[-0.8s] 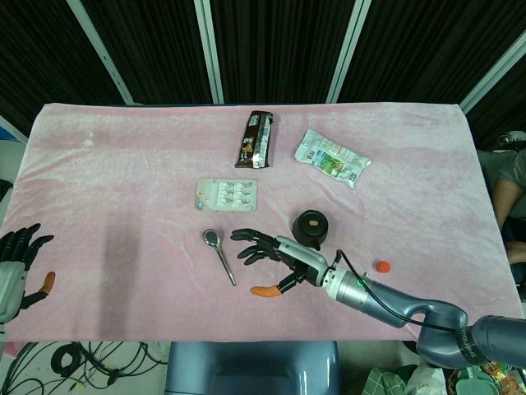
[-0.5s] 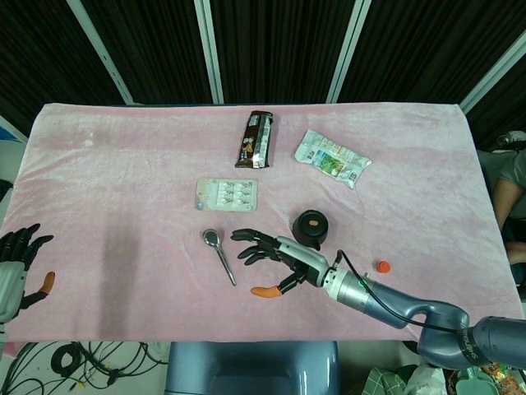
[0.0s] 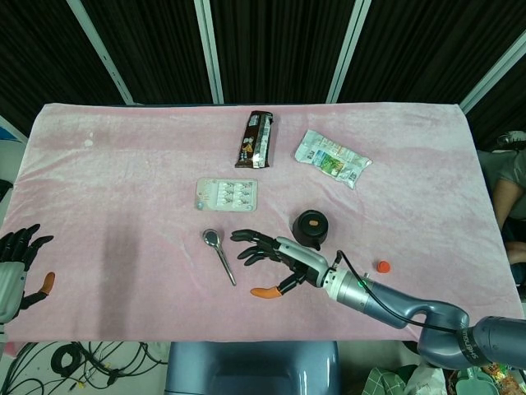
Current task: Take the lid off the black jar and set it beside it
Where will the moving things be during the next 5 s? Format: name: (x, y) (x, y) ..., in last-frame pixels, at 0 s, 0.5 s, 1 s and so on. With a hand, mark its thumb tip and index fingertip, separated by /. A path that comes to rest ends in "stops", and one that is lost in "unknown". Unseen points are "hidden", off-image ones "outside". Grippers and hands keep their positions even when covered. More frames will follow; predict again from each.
black round lid with tan knob: (312, 224) (312, 224) (312, 224) (312, 224) (312, 224) (312, 224) (312, 224) (312, 224) (310, 223) (314, 216) (340, 233)
right robot hand: (251, 291)/(231, 239) (266, 281)/(247, 230) (300, 244)/(289, 209) (326, 216)/(322, 194) (322, 222)/(318, 205) (316, 229)/(315, 215) (314, 228)/(315, 218) (315, 225)/(315, 219) (311, 225)/(312, 219) (316, 218)/(317, 211) (342, 235)/(343, 228)

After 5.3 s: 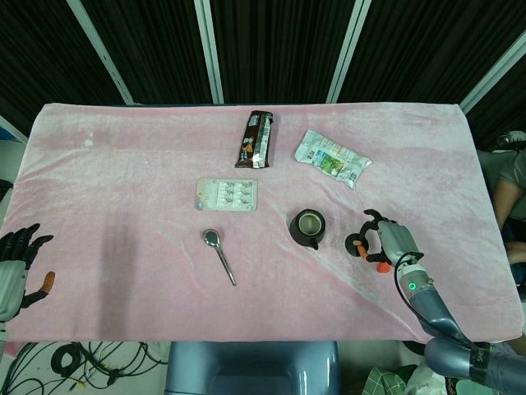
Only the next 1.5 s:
right robot hand: (359, 246)/(360, 239) (357, 248)/(358, 242) (355, 245)/(361, 199) (399, 263)/(411, 206)

